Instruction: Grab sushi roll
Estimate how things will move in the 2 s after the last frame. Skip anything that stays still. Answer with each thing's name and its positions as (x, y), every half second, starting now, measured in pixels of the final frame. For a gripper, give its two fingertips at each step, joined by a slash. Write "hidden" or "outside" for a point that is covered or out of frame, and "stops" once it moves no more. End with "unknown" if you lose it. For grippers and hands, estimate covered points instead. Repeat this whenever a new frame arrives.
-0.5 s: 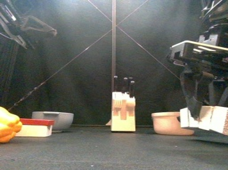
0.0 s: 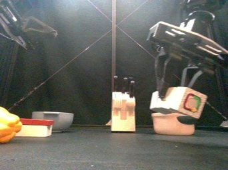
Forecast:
wooden toy sushi roll: (178, 102) (143, 113) (135, 122) (139, 127) (139, 129)
robot's right gripper: (162, 87)/(185, 96) (122, 87)/(143, 95) (122, 104)/(144, 109) (123, 107)/(149, 111) (123, 106)/(149, 111)

